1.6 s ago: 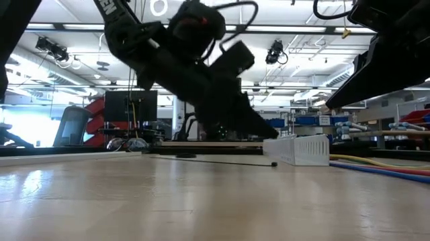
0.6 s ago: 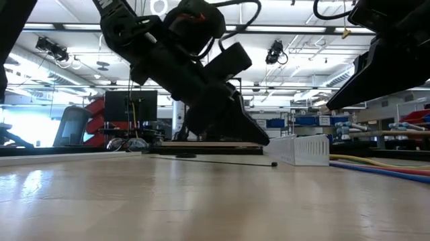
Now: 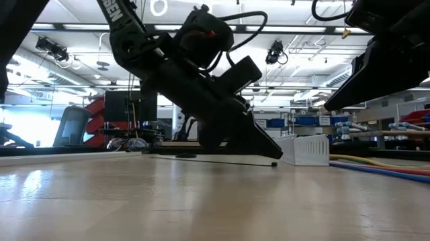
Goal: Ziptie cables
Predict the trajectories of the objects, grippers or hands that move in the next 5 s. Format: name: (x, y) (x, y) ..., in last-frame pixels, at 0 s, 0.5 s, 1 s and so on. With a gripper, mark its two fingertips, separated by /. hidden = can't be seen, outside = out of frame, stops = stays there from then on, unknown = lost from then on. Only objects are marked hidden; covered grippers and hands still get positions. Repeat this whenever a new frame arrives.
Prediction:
black zip tie: (214, 162) (207, 162) (200, 162) (193, 163) (182, 163) (181, 163) (181, 163) (181, 163) (181, 163) (173, 162) (171, 163)
white slotted cable duct: (296, 150) (296, 150) (296, 150) (296, 150) (292, 150) (290, 150) (299, 149) (305, 148) stops
robot's left gripper: (278, 152)/(280, 156) (277, 168)/(277, 168) (269, 101)/(269, 101) (220, 81)/(220, 81) (211, 92)/(211, 92) (209, 96)/(209, 96) (204, 105)/(204, 105) stops
robot's right gripper: (330, 105)/(326, 105) (330, 105)/(326, 105) (329, 106)/(326, 105) (294, 154)/(293, 152) (265, 178)/(267, 176) (265, 179)/(266, 176) (294, 169)/(294, 168) (299, 111)/(299, 111) (252, 152)/(253, 151) (248, 175)/(250, 172) (246, 153)/(246, 153)

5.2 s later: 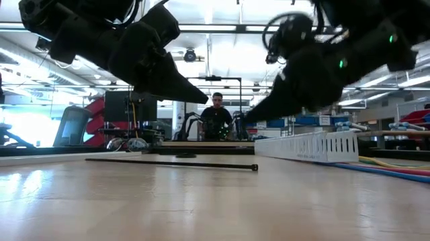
black zip tie: (173, 163) (173, 163) (173, 163) (171, 155) (180, 141) (189, 128) (183, 113) (169, 109) stops
robot's left gripper: (207, 99)/(207, 99) (211, 91)/(211, 90) (211, 91)/(211, 90) (211, 91)/(211, 90) (212, 87)/(212, 86) (214, 100)/(214, 95) (233, 78)/(236, 74) (232, 82)/(235, 79) (231, 84)/(234, 82) stops
robot's right gripper: (244, 119)/(244, 119) (266, 144)/(266, 144) (256, 167)/(255, 167) (253, 156)/(253, 156) (271, 114)/(271, 114) (282, 103)/(282, 103) (261, 59)/(261, 59) (245, 66)/(245, 66) (244, 65)/(244, 65) stops

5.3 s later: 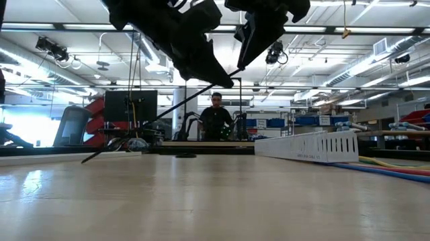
black zip tie: (165, 112) (174, 121) (174, 114) (172, 103) (173, 99) (176, 98) (182, 99) (186, 92) (187, 79) (189, 66) (191, 58)
robot's left gripper: (231, 87)/(231, 87) (233, 82)/(233, 82) (196, 42)/(196, 42) (193, 42)/(193, 42) (194, 58)/(194, 58) (195, 61)/(195, 61) (199, 53)/(199, 53) (200, 49)/(200, 49) (200, 39)/(200, 39) (199, 41)/(199, 41) (197, 43)/(197, 43)
robot's right gripper: (243, 64)/(239, 66) (297, 69)/(293, 71) (348, 103)/(344, 101) (248, 90)/(244, 86) (199, 125)/(194, 112) (171, 133)/(165, 120) (170, 132)/(169, 130) (165, 92)/(165, 92) (173, 65)/(173, 65) (182, 56)/(182, 56) (190, 45)/(190, 45)

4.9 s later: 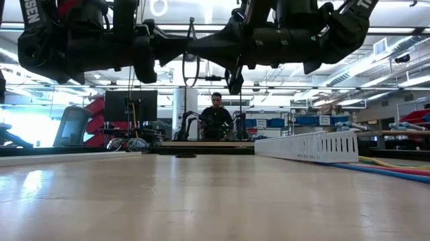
black zip tie: (191, 58) (191, 58) (192, 62) (197, 71) (201, 83) (202, 88) (203, 87) (204, 85) stops
robot's left gripper: (197, 42)/(197, 42) (198, 44)/(198, 44) (199, 52)/(199, 52) (198, 64)/(198, 64) (205, 83)/(205, 83) (207, 84)/(207, 84) (206, 81)/(206, 82) (206, 78)/(206, 80) (207, 73)/(207, 75) stops
robot's right gripper: (189, 45)/(189, 45) (190, 44)/(190, 44) (192, 41)/(192, 41) (201, 50)/(201, 50) (203, 61)/(203, 61) (209, 68)/(209, 68) stops

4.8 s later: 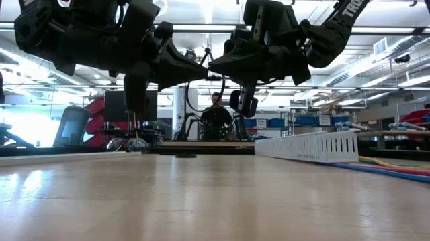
black zip tie: (205, 82) (205, 84) (207, 86) (210, 89) (208, 93) (196, 99) (189, 108) (189, 102) stops
robot's left gripper: (207, 72)/(207, 74) (207, 73)/(207, 74) (206, 79)/(206, 80) (205, 83)/(205, 83) (208, 90)/(208, 90) (208, 92)/(208, 92) (203, 100)/(203, 100) (202, 92)/(202, 92) stops
robot's right gripper: (210, 65)/(210, 65) (208, 70)/(208, 70) (221, 69)/(221, 69) (219, 71)/(219, 71) (218, 73)/(218, 73) (217, 80)/(215, 89) (231, 109)/(228, 117) (207, 68)/(203, 76) (207, 67)/(204, 72) (214, 68)/(212, 72) (207, 68)/(205, 72)

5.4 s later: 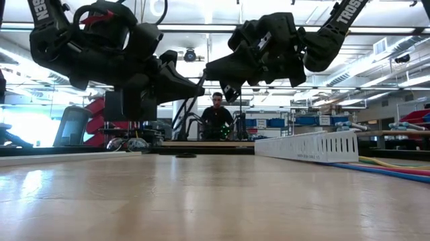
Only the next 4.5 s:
black zip tie: (189, 100) (190, 100) (188, 105) (178, 81) (164, 85) (156, 100) (157, 105) (162, 102) (164, 101) (162, 104)
robot's left gripper: (204, 92)/(204, 92) (203, 95)/(203, 95) (201, 100)/(201, 100) (197, 73)/(197, 73) (186, 91)/(186, 91) (181, 104)/(181, 104) (183, 107)/(183, 107) (186, 108)/(186, 108) (190, 107)/(190, 107) (190, 107)/(190, 107)
robot's right gripper: (207, 65)/(205, 68) (203, 65)/(203, 65) (204, 67)/(204, 67) (227, 93)/(227, 93) (236, 96)/(236, 96) (206, 98)/(203, 94) (203, 91)/(199, 86) (202, 89)/(198, 84) (202, 90)/(198, 85) (202, 88)/(201, 88)

